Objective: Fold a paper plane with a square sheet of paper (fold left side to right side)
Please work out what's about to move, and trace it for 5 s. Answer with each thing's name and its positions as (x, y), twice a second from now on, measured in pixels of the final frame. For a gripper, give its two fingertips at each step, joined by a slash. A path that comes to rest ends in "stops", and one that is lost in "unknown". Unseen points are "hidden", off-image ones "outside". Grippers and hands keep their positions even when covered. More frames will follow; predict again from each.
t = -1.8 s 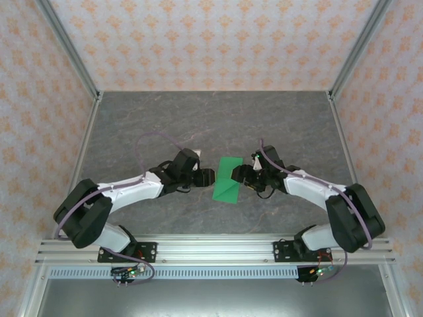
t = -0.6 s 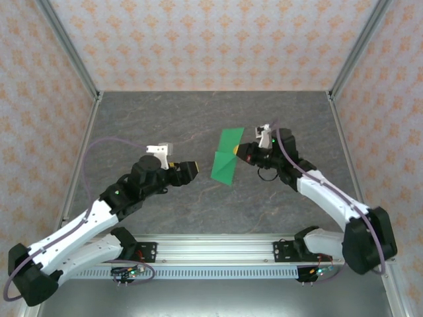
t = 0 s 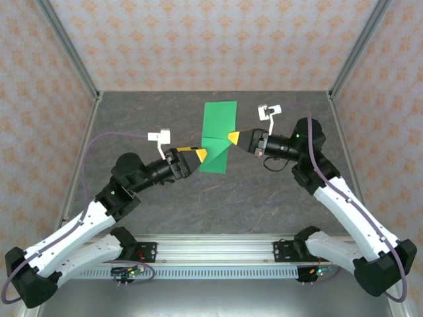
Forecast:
green paper sheet: (217, 137) (216, 145) (216, 152) (211, 165) (209, 179) (214, 184) (221, 183) stops
robot's left gripper: (198, 149)/(206, 151) (205, 145)/(206, 147) (209, 153)/(209, 153) (205, 170)/(205, 170) (210, 182)/(210, 182) (217, 186)/(218, 187) (227, 181)/(237, 185) (200, 176)/(213, 175) (202, 180)/(213, 176) (196, 174)/(206, 169) (196, 173)/(206, 168)
robot's right gripper: (229, 136)/(229, 136) (223, 141)/(223, 141) (230, 141)/(234, 140) (282, 147)/(307, 152) (296, 149)/(325, 158) (295, 152)/(324, 160) (284, 156)/(312, 161) (252, 163)/(273, 165) (228, 194)/(247, 188) (204, 215)/(218, 196) (209, 211)/(220, 193)

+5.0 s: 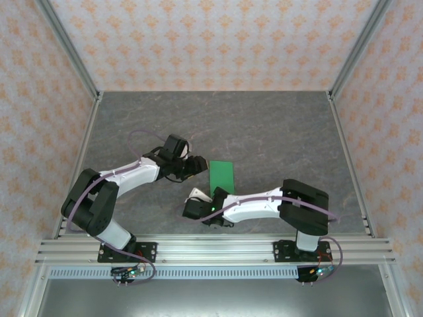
robot's left gripper: (196, 173)/(206, 168) (195, 173)/(206, 169) (197, 172)/(207, 168) (204, 164)/(213, 160) (225, 161)/(231, 159) (226, 171)/(232, 170) stops
robot's right gripper: (209, 210)/(220, 193) (215, 202)/(221, 192) (214, 200)/(220, 191) (216, 199)/(217, 198) (218, 201)/(218, 201) (220, 199)/(220, 199) (228, 191)/(228, 190) (231, 190)/(231, 189) (231, 187)/(231, 187) stops

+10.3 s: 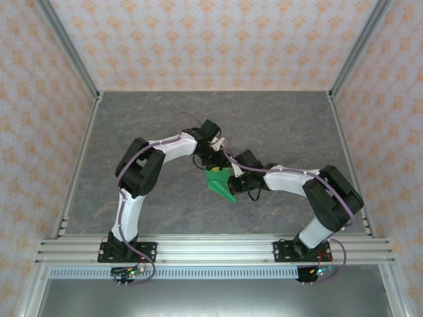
robot's left gripper: (222, 169)/(231, 168) (216, 160)/(224, 159) (206, 171)/(210, 170) (217, 181)/(220, 180) (215, 184)/(218, 183) (215, 184)/(218, 183) (215, 184)/(218, 183) (215, 184)/(218, 183) (215, 184)/(218, 183) (215, 176)/(219, 175) (222, 185)/(224, 185)
robot's right gripper: (230, 187)/(230, 187) (228, 188)/(229, 188) (228, 188)/(228, 188) (228, 188)/(228, 188) (226, 188)/(228, 188) (225, 183)/(234, 181) (216, 198)/(223, 198) (217, 199)/(224, 198) (219, 200)/(225, 199) (226, 201)/(226, 201) (225, 201)/(226, 201)

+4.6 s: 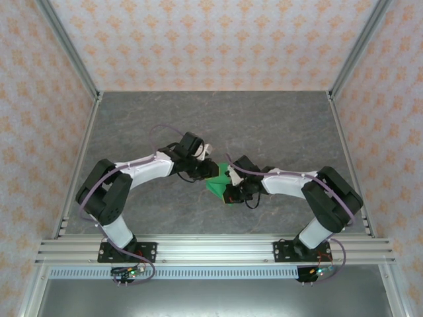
robot's left gripper: (216, 176)/(219, 175) (221, 187)/(224, 186) (219, 190)/(222, 190) stops
robot's right gripper: (226, 201)/(226, 201) (225, 201)/(226, 201) (225, 201)/(226, 201) (226, 201)/(226, 201) (222, 193)/(222, 193) (225, 197)/(225, 197) (225, 200)/(226, 200) (232, 204)/(233, 204) (238, 204)/(239, 204) (229, 203)/(230, 203) (230, 203)/(230, 203)

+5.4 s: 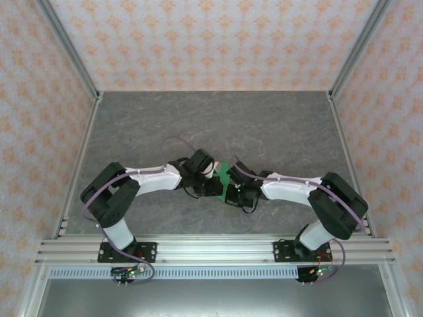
robot's left gripper: (221, 194)/(222, 194) (221, 197)/(222, 196) (220, 196)/(220, 196) (212, 190)/(213, 190) (205, 185)/(206, 185) (220, 191)/(221, 191) (218, 193)/(219, 194) (218, 193)/(219, 193) (218, 193)/(219, 193) (218, 193)/(220, 193) (205, 173)/(212, 172)
robot's right gripper: (230, 203)/(230, 203) (230, 203)/(230, 203) (230, 203)/(231, 203) (230, 203)/(231, 203) (230, 203)/(231, 203) (231, 203)/(231, 203) (236, 205)/(236, 205) (232, 203)/(232, 203) (233, 205)/(234, 205) (241, 210)/(241, 210) (234, 187)/(246, 187)

